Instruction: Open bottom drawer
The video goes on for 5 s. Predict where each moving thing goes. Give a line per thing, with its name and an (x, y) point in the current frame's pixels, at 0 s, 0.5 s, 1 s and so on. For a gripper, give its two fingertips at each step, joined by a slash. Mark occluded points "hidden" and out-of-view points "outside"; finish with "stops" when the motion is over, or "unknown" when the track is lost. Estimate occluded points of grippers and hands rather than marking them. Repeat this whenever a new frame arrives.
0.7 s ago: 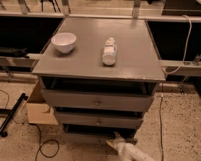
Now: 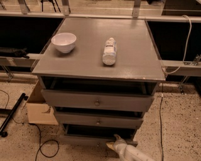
gray wooden drawer: (99, 134) (99, 135) (99, 136) (98, 137) (98, 138) (98, 139) (98, 139) (98, 140) (98, 141) stops
robot gripper: (106, 144)/(114, 135) (106, 145)/(114, 136) (106, 146)/(114, 137) (107, 148)/(114, 139) (107, 149)/(114, 140) (107, 150)/(114, 142) (107, 152)/(114, 143) (107, 153)/(114, 144) (107, 155)/(114, 146) (107, 155)/(114, 146) (107, 157)/(114, 147)

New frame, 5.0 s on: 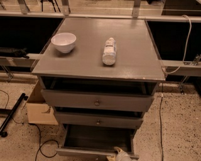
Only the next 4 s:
robot gripper: (107, 157)/(114, 147) (107, 157)/(114, 148) (107, 158)/(114, 149) (107, 158)/(115, 149) (107, 158)/(115, 149) (107, 158)/(115, 149) (107, 158)/(115, 149) (111, 157)/(117, 149) (122, 154)/(124, 147)

